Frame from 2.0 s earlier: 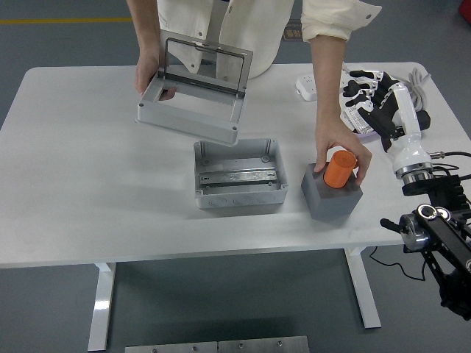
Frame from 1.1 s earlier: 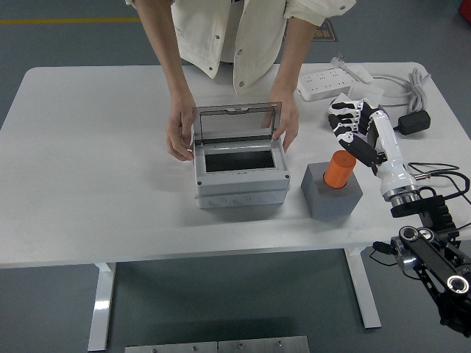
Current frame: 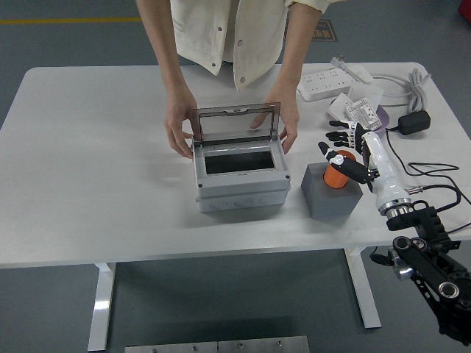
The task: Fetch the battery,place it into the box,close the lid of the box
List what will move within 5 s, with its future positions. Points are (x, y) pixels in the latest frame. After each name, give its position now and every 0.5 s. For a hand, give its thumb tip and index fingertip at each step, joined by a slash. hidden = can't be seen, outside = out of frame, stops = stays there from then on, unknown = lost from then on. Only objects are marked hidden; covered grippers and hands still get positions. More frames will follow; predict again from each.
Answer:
orange cylindrical battery: (339, 169) (339, 169) (339, 169) (340, 170) (339, 171) (338, 172) (338, 171) (337, 171) (332, 173) stops
light gray box cover: (241, 168) (241, 168) (241, 168) (241, 168) (241, 168) (241, 168) (241, 168) (241, 168) (234, 171) stops
transparent hinged lid: (236, 124) (235, 124) (235, 124) (235, 124) (235, 124) (235, 124) (235, 124) (235, 124) (228, 127) stops
human hand on the left: (202, 138)/(191, 157) (206, 137)/(191, 158) (206, 137)/(192, 158) (206, 138)/(192, 158) (206, 138)/(192, 158) (206, 138)/(192, 158) (206, 138)/(192, 158) (206, 138)/(192, 158) (198, 141)/(185, 162) stops
human hand on the right: (252, 127)/(284, 153) (256, 134)/(283, 152) (257, 134)/(283, 152) (257, 134)/(283, 152) (257, 134)/(283, 152) (257, 134)/(283, 152) (257, 134)/(283, 152) (256, 134)/(283, 152) (249, 136)/(277, 155) (248, 138)/(278, 158) (284, 150)/(327, 152)
white and black robot hand: (320, 143)/(329, 123) (320, 152)/(329, 132) (319, 157)/(328, 137) (325, 154)/(332, 139) (325, 154)/(327, 145) (320, 156)/(321, 149) (324, 157)/(320, 148) (325, 158)/(319, 150) (321, 161)/(313, 153) (317, 163)/(311, 150) (307, 161)/(311, 150)

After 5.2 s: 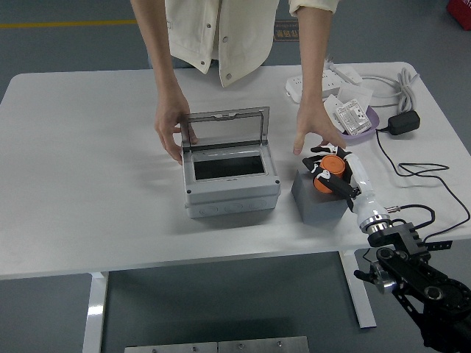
human hand on the right: (296, 154)/(344, 150) (295, 166)/(340, 159) (294, 170)/(338, 161) (289, 156)/(321, 157) (265, 132)/(286, 151) (241, 131)/(271, 152) (241, 136)/(272, 153) stops
white and black robot hand: (304, 160)/(311, 150) (303, 157)/(309, 146) (303, 151)/(308, 140) (304, 148)/(309, 136) (303, 152)/(309, 140) (299, 161)/(308, 144) (301, 166)/(308, 146) (310, 164)/(310, 150) (313, 164)/(310, 157) (313, 163)/(309, 156) (315, 157)/(311, 146)

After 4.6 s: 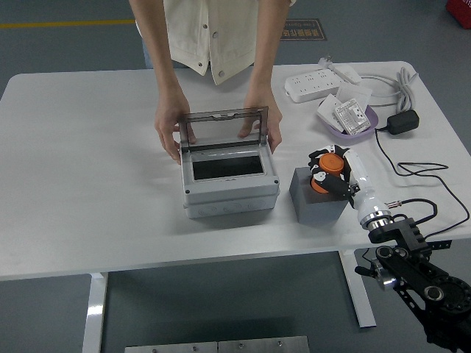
orange cylindrical battery: (327, 173) (333, 168) (320, 153) (302, 141) (274, 141) (249, 148) (235, 150) (226, 146) (225, 162) (222, 176) (221, 179)
white and black robot hand: (313, 163)/(309, 156) (315, 155)/(311, 143) (298, 144)/(293, 133) (278, 139)/(273, 127) (250, 144)/(244, 134) (226, 156)/(219, 147) (213, 160)/(206, 152) (203, 156)/(195, 148) (189, 166)/(189, 144) (183, 156)/(188, 130) (192, 126)/(200, 102)

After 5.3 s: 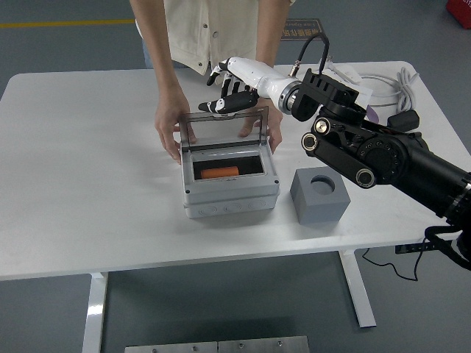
light gray box cover: (230, 172) (230, 172) (230, 172) (230, 172) (230, 172) (230, 172) (230, 172) (230, 172) (230, 172) (225, 140) (202, 87)
transparent hinged lid: (224, 129) (224, 129) (225, 137) (225, 136) (227, 141) (233, 168) (234, 173) (234, 173) (234, 173) (228, 135) (204, 70)
human hand on the left: (194, 142)/(180, 164) (194, 142)/(180, 164) (194, 142)/(180, 164) (194, 142)/(180, 164) (194, 142)/(180, 164) (194, 142)/(180, 164) (194, 142)/(180, 164) (194, 142)/(180, 164) (194, 149)/(180, 188) (180, 128)/(173, 151) (164, 68)/(151, 91)
human hand on the right: (241, 136)/(272, 153) (241, 136)/(272, 153) (241, 136)/(272, 153) (241, 136)/(272, 153) (241, 136)/(272, 153) (241, 136)/(272, 153) (241, 136)/(272, 153) (241, 136)/(272, 153) (234, 139)/(279, 168) (256, 124)/(277, 143) (240, 67)/(246, 84)
white and black robot hand: (199, 107)/(208, 84) (201, 112)/(210, 90) (202, 115)/(212, 97) (201, 115)/(217, 107) (205, 130)/(224, 121) (208, 144)/(229, 134) (230, 117)/(249, 111) (311, 57)/(291, 43) (352, 42)/(325, 43) (346, 60)/(318, 65) (342, 57)/(316, 63)

